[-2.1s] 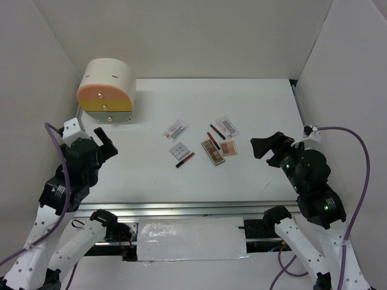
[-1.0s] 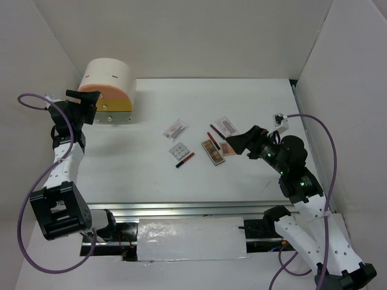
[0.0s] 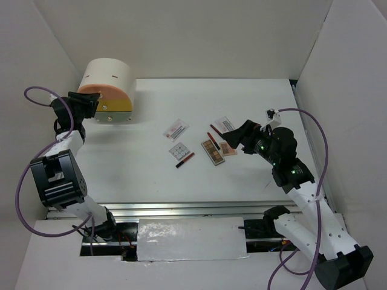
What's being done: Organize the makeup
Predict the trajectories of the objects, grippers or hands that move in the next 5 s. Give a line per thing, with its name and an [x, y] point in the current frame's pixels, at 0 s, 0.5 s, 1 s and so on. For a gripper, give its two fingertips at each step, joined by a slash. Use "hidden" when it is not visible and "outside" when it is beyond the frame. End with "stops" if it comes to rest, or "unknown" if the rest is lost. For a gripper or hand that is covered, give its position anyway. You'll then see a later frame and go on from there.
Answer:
orange drawer: [103, 92] [103, 92] [105, 91] [105, 91] [104, 94] [103, 98] [103, 100] stops
robot's left gripper: [97, 102]/[98, 93] [97, 97]/[97, 92] [102, 98]/[103, 89] [102, 97]/[102, 92] [102, 102]/[103, 97] [101, 111]/[102, 106] [101, 120]/[103, 109] [98, 126]/[103, 110] [145, 135]/[162, 129] [176, 164]/[193, 171] [178, 161]/[194, 168]
robot's right gripper: [223, 133]/[238, 137] [223, 133]/[237, 137] [222, 133]/[237, 137] [222, 133]/[237, 137] [222, 131]/[237, 135] [222, 132]/[236, 136] [222, 133]/[236, 136] [221, 133]/[235, 137] [221, 133]/[236, 138] [229, 134]/[244, 138] [230, 136]/[245, 139]

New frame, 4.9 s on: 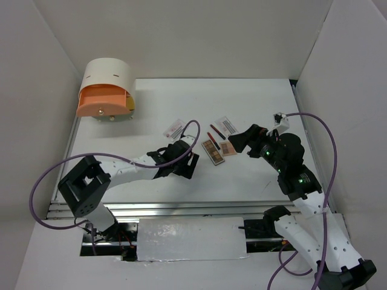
red lip gloss with black cap: hidden hidden hidden [183, 140] [115, 87] [102, 92] [107, 94] [114, 98] hidden hidden hidden
robot's left gripper: [175, 164]/[192, 171] [178, 163]/[193, 169] [186, 166]/[189, 167] [192, 144]/[196, 145] [117, 95]/[119, 91] [106, 98]/[106, 94] [106, 98]/[108, 84] [131, 67]/[144, 53] [195, 124]/[214, 122] [195, 133]/[211, 129] [202, 135]/[214, 132]
robot's right gripper: [230, 136]/[245, 139] [230, 136]/[246, 140] [230, 136]/[246, 140] [233, 136]/[249, 139] [232, 137]/[248, 140] [231, 137]/[246, 139] [230, 138]/[246, 140] [231, 136]/[247, 140] [250, 133]/[265, 142] [246, 136]/[261, 143] [243, 140]/[259, 146]

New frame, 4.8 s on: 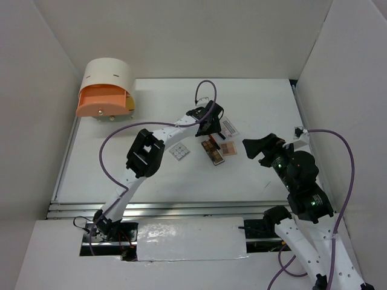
red lip gloss with black cap: [213, 141] [213, 142] [211, 143] [211, 130] [157, 102] [102, 93] [99, 102] [109, 102] hidden hidden hidden
robot's left gripper: [201, 134]/[216, 130] [201, 135]/[210, 132] [202, 135]/[206, 134] [205, 132]/[208, 131] [152, 80]/[155, 77] [74, 94]/[76, 89] [79, 95]/[80, 90] [83, 100]/[87, 86] [95, 76]/[107, 57] [193, 116]/[212, 112] [178, 130]/[197, 123]
robot's right gripper: [244, 138]/[260, 144] [244, 141]/[260, 146] [245, 142]/[260, 147] [245, 142]/[261, 148] [244, 142]/[260, 148] [242, 142]/[258, 148] [240, 142]/[256, 148] [240, 142]/[256, 148] [239, 140]/[256, 146] [239, 125]/[256, 135] [224, 117]/[238, 118]

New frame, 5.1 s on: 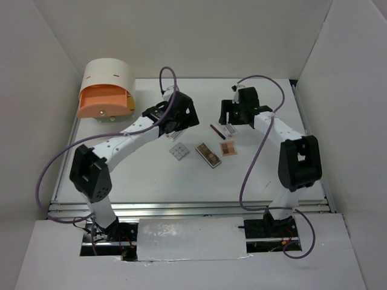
dark red lip gloss with black cap: [218, 132] [218, 132] [218, 132] [215, 133] [201, 130] [186, 133] [180, 136] [180, 135] [152, 111] [107, 94] [98, 94]
robot's left gripper: [176, 127]/[195, 121] [147, 132]/[169, 128] [143, 138]/[165, 137] [142, 139]/[165, 137] [145, 139]/[165, 136] [165, 127]/[180, 124] [169, 121]/[177, 121] [173, 120]/[175, 120] [160, 107]/[162, 106] [84, 91]/[85, 87] [82, 88]/[84, 75]
robot's right gripper: [220, 121]/[234, 121] [210, 132]/[222, 127] [211, 133]/[222, 128] [210, 134]/[216, 130] [200, 131]/[202, 130] [176, 127]/[177, 126] [174, 130]/[174, 129] [174, 130]/[174, 129] [185, 124]/[181, 121] [199, 116]/[204, 114] [199, 119]/[205, 116]

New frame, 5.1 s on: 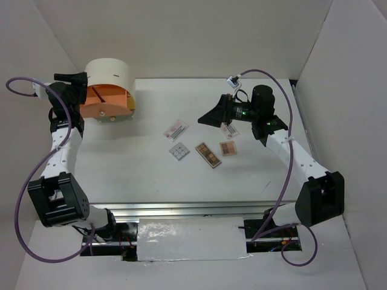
orange drawer: [103, 101] [104, 101] [104, 101] [105, 100] [105, 100] [106, 99] [106, 98] [106, 98] [106, 94] [106, 90] [106, 89]
dark red lip gloss with black cap: [99, 95] [99, 97] [100, 98] [100, 100] [104, 97] [107, 94] [111, 92] [110, 87] hidden hidden hidden
robot's left gripper: [82, 87]/[83, 72] [54, 68]/[66, 46] [74, 141]/[91, 124] [78, 149]/[96, 133] [80, 149]/[98, 134] [86, 147]/[103, 132] [90, 138]/[100, 124] [99, 118]/[99, 118] [99, 100]/[99, 100] [99, 92]/[99, 92] [108, 114]/[109, 107]
robot's right gripper: [198, 120]/[204, 117] [143, 119]/[144, 118] [125, 125]/[125, 125] [119, 113]/[119, 113] [116, 102]/[116, 102] [122, 111]/[122, 111] [135, 96]/[135, 96] [185, 112]/[185, 111] [206, 125]/[207, 124] [204, 126]/[206, 125] [201, 129]/[203, 127]

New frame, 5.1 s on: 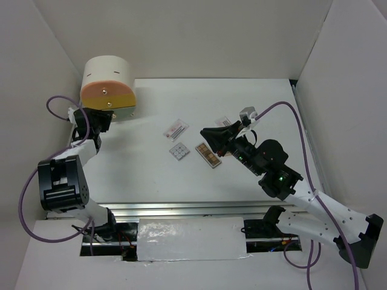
yellow drawer: [109, 101] [109, 101] [109, 101] [108, 104] [108, 109] stops
square silver nine-pan palette: [180, 151] [180, 151] [180, 151] [180, 151] [180, 151] [180, 151] [180, 151] [180, 151] [179, 151] [179, 152] [173, 147]
robot's left gripper: [110, 117]/[111, 110] [110, 113]/[112, 104] [108, 107]/[109, 101] [108, 110]/[108, 106] [107, 123]/[108, 118] [105, 132]/[109, 117] [141, 121]/[157, 112] [166, 148]/[184, 141] [168, 153]/[185, 146] [169, 154]/[186, 146] [162, 154]/[178, 147]
robot's right gripper: [201, 130]/[204, 128] [199, 132]/[203, 129] [195, 133]/[200, 130] [193, 135]/[198, 131] [196, 134]/[200, 131] [194, 137]/[201, 130] [204, 123]/[224, 119] [226, 125]/[246, 125] [222, 136]/[241, 133] [223, 139]/[241, 135] [223, 139]/[240, 136]

